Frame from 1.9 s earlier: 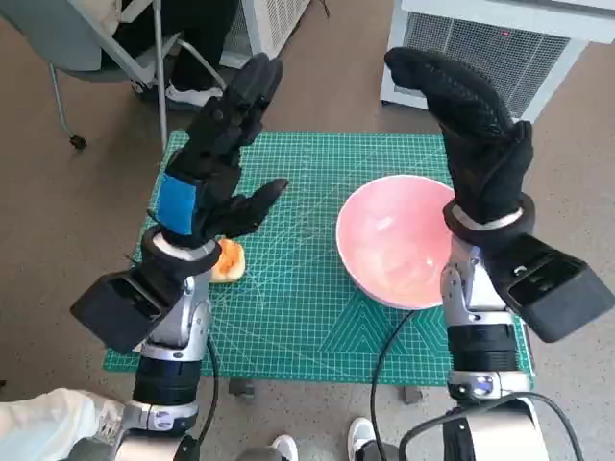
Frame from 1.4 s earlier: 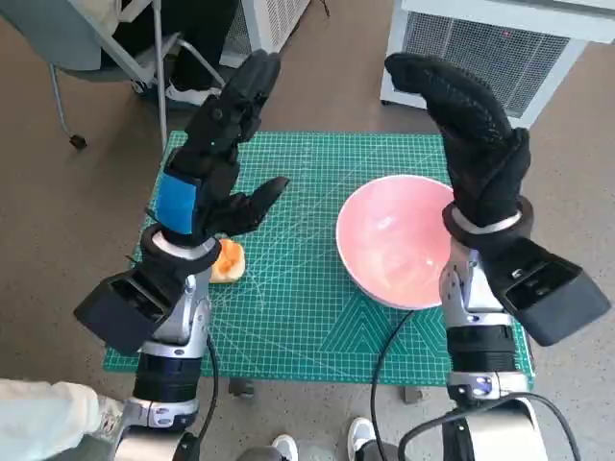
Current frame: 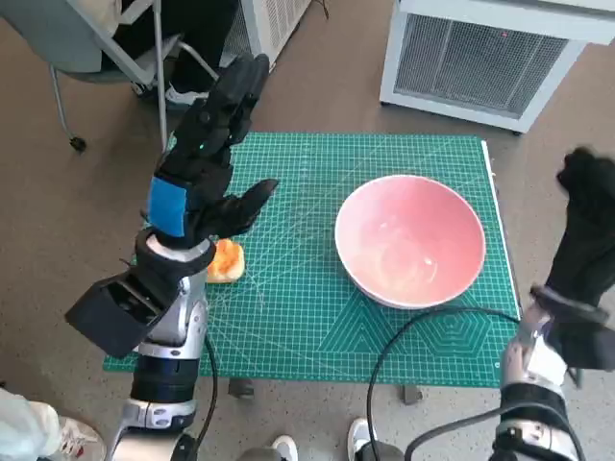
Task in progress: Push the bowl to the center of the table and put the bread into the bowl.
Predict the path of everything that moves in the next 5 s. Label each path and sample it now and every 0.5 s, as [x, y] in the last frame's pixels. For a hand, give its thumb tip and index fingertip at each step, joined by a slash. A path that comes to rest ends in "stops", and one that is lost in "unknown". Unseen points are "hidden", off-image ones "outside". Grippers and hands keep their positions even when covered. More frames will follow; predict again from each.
pink bowl: [410, 242] [410, 242] [410, 242] [393, 236] [371, 228] [349, 221] stops
left robot hand: [277, 181]/[248, 58] [273, 182]/[244, 58] [269, 182]/[241, 59] [261, 185]/[232, 63] [251, 189]/[222, 68] [242, 193]/[211, 73] [197, 207]/[177, 98] [174, 227]/[167, 130] [182, 254]/[191, 173] [190, 281]/[216, 215] [204, 289]/[230, 228]
right robot hand: [611, 187]/[578, 152] [586, 201]/[549, 171] [561, 214]/[520, 190] [537, 198]/[494, 177] [513, 173]/[468, 156] [488, 149]/[443, 135] [510, 121]/[457, 99] [526, 108]/[456, 76] [533, 120]/[432, 73] [539, 132]/[408, 70] [532, 137]/[401, 71]

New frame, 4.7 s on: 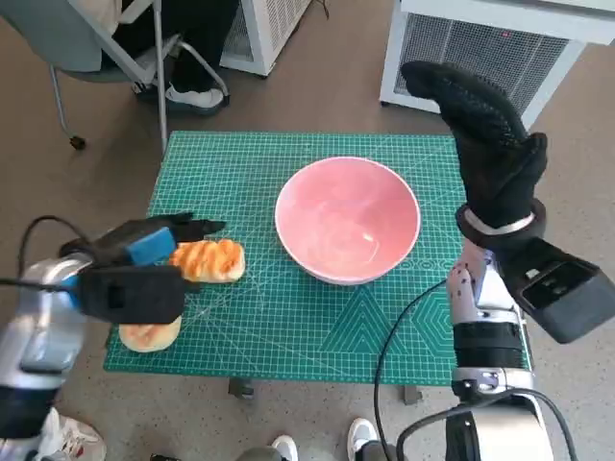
long striped bread: [206, 260] [206, 260] [206, 263] [204, 267] [218, 170] [262, 191] [305, 211] [340, 229] [353, 232] stops
left robot hand: [198, 286]/[224, 226] [208, 290]/[234, 230] [213, 292]/[236, 238] [209, 294]/[234, 247] [221, 196]/[246, 146] [258, 206]/[293, 153] [295, 215]/[341, 160] [325, 211]/[381, 158] [280, 217]/[333, 128] [182, 265]/[221, 174] [149, 321]/[190, 232]
right robot hand: [541, 135]/[405, 68] [527, 137]/[398, 73] [529, 141]/[400, 77] [526, 143]/[399, 80] [529, 143]/[400, 79] [538, 150]/[405, 81] [546, 157]/[410, 84] [552, 162]/[413, 85] [546, 162]/[408, 86] [541, 162]/[403, 88] [531, 161]/[398, 93]

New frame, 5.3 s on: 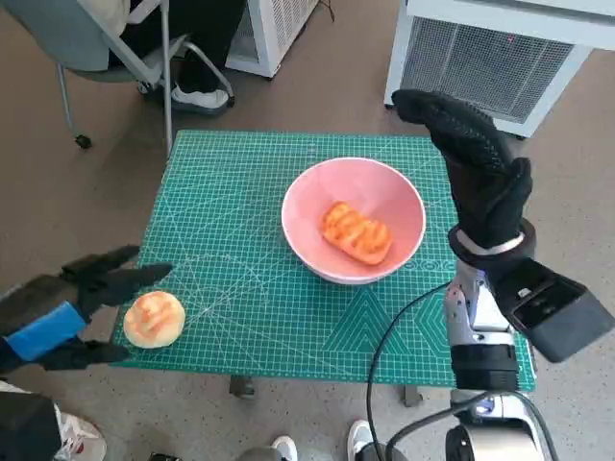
round bread bun: [150, 324] [150, 324] [149, 317] [148, 313] [148, 300] [163, 237] [245, 195] [329, 171] [327, 205] [326, 245] [330, 253]
left robot hand: [129, 354]/[172, 267] [139, 368]/[180, 294] [155, 351]/[184, 292] [159, 339]/[180, 303] [161, 322]/[180, 292] [178, 261]/[195, 228] [256, 220]/[278, 190] [336, 196]/[363, 170] [334, 232]/[367, 192] [356, 205]/[390, 128] [350, 183]/[360, 76]
right robot hand: [525, 159]/[395, 96] [523, 160]/[394, 98] [525, 160]/[397, 98] [526, 160]/[397, 96] [526, 161]/[396, 96] [526, 159]/[395, 94] [525, 157]/[395, 92] [525, 156]/[395, 91] [537, 157]/[401, 87] [546, 152]/[408, 79] [561, 137]/[415, 61]

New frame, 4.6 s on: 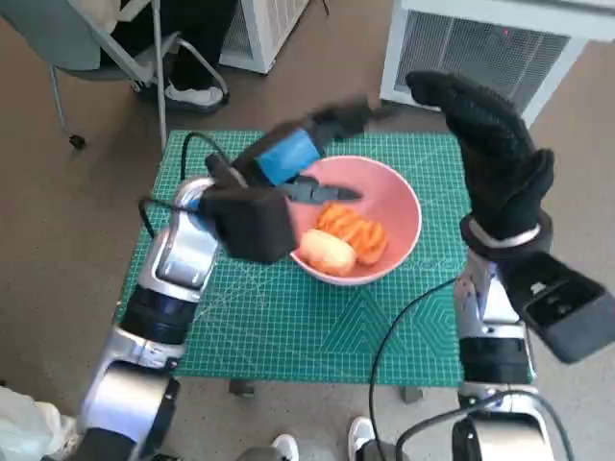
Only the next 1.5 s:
left robot hand: [361, 196]/[396, 110] [347, 179]/[351, 68] [331, 167]/[309, 34] [314, 168]/[284, 35]
right robot hand: [548, 151]/[409, 78] [564, 134]/[417, 57] [574, 120]/[420, 40] [564, 119]/[410, 39]

